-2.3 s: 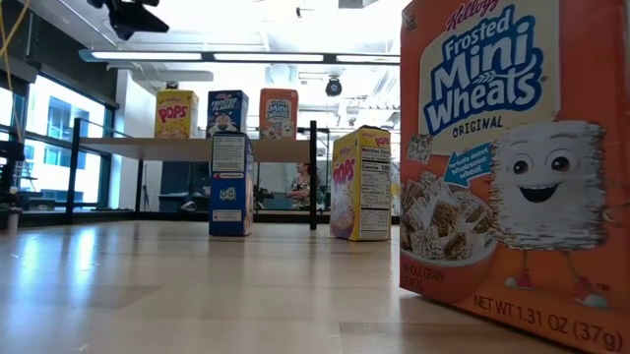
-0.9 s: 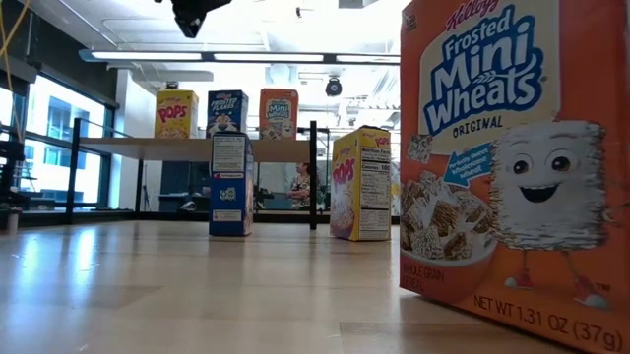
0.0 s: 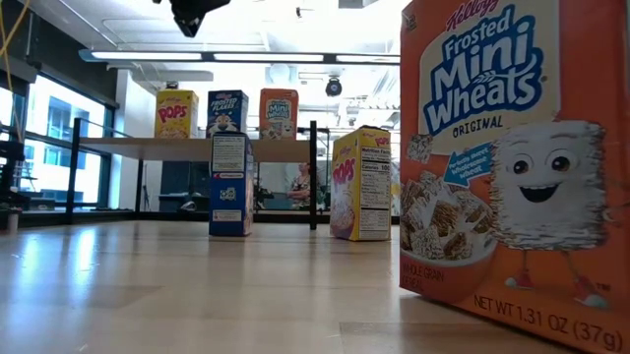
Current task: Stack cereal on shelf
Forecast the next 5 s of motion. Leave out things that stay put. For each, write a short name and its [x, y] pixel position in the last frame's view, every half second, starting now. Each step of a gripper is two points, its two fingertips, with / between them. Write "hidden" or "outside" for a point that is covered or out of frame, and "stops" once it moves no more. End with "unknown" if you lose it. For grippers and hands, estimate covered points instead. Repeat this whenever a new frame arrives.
robot's left gripper: [230, 0]/outside outside outside outside outside stops
robot's right gripper: [491, 11]/[493, 45] [526, 67]/[542, 91] [545, 96]/[563, 111] [582, 108]/[592, 119] [588, 125]/[597, 129] [595, 151]/[601, 145] [599, 162]/[603, 153] [600, 160]/[602, 154] [609, 159]/[609, 154] [602, 149]/[603, 146] [542, 69]/[548, 77]

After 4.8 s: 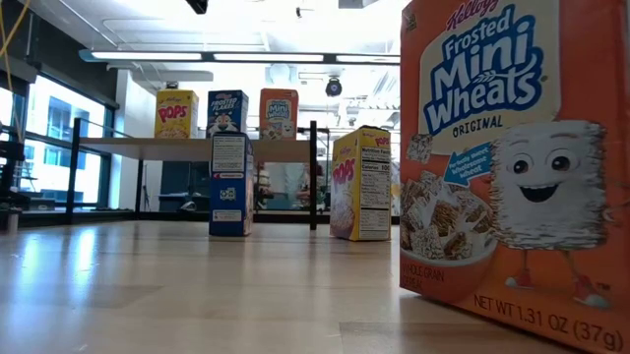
yellow Corn Pops cereal box: hidden hidden hidden [373, 25] [342, 15] [322, 29] [314, 34] [310, 34] [305, 30] stops
robot's left gripper: outside outside [267, 3]/outside [276, 14]/outside outside [275, 18]/outside [291, 44]/[279, 5] [293, 48]/[281, 9] [292, 43]/[283, 16] stops
robot's right gripper: [558, 105]/[562, 108] [512, 27]/[517, 41] [450, 8]/[455, 27] outside/[404, 19] outside/[382, 15] [354, 16]/[356, 36] [347, 14]/[350, 33] [337, 12]/[341, 31] [335, 10]/[340, 29] [335, 7]/[339, 27] [334, 14]/[340, 32]

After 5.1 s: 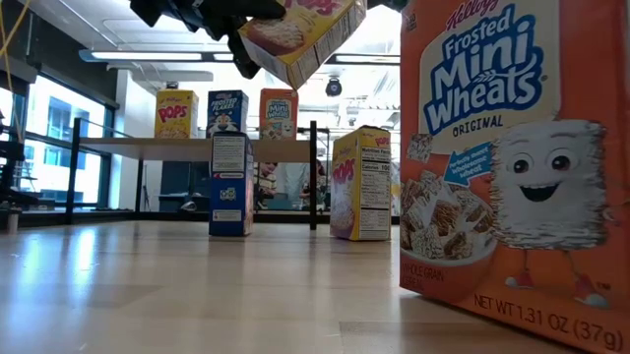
yellow Corn Pops cereal box: [304, 29] [302, 28] [296, 24] [274, 8] [240, 2] [203, 3] [184, 5] [183, 14] [185, 18] [187, 23] [181, 37]
robot's left gripper: [291, 39]/[281, 12] [290, 37]/[280, 10] [286, 39]/[276, 12] [272, 4]/outside outside outside outside [181, 15]/outside [183, 23]/[179, 9] [183, 27]/[180, 15] [173, 48]/[173, 39]
robot's right gripper: [335, 15]/[341, 33] [336, 9]/[342, 32] outside/[348, 21] outside outside outside/[464, 1] [504, 23]/[484, 52] [513, 54]/[492, 81] [515, 79]/[494, 105] stops

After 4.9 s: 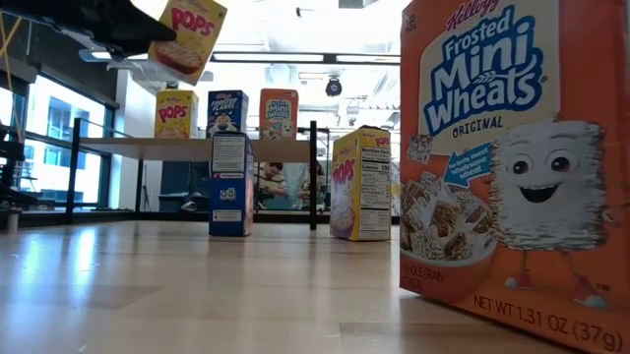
yellow Corn Pops cereal box: [186, 38] [165, 37] [157, 53] [154, 71] [155, 83] [158, 98] [157, 100] [152, 101] stops
robot's left gripper: [178, 47]/[177, 37] [157, 41]/[157, 32] [146, 61]/[153, 57] [142, 77]/[152, 75] [147, 89]/[158, 88] [147, 105]/[161, 105] [149, 112]/[164, 111] [145, 112]/[166, 112] [144, 104]/[167, 102] [145, 81]/[167, 77] [147, 50]/[166, 42]

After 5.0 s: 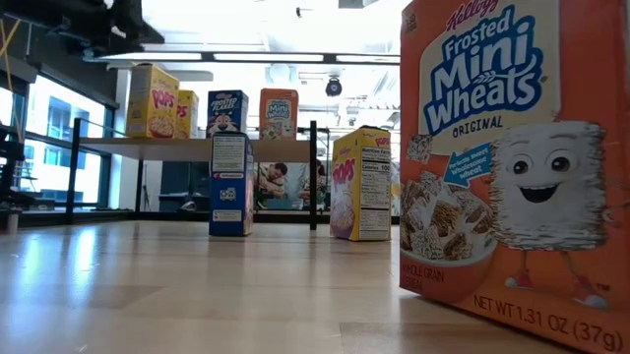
robot's left gripper: [147, 50]/[166, 42] [167, 38]/[174, 25] [168, 73]/[177, 63] [159, 89]/[174, 86] [147, 94]/[165, 95] [147, 104]/[164, 102] [139, 106]/[158, 105] [130, 109]/[152, 110] [124, 110]/[148, 113] [125, 104]/[148, 103] [115, 72]/[137, 63]

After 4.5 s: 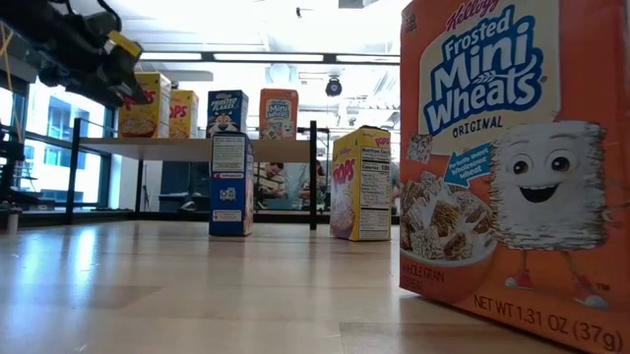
robot's left gripper: [125, 104]/[148, 103] [115, 72]/[137, 63] [114, 50]/[137, 41] [118, 63]/[147, 58] [128, 72]/[157, 68] [127, 78]/[158, 72] [142, 79]/[172, 74] [138, 73]/[168, 65] [142, 62]/[165, 46] [161, 52]/[178, 29] [198, 43]/[211, 14]

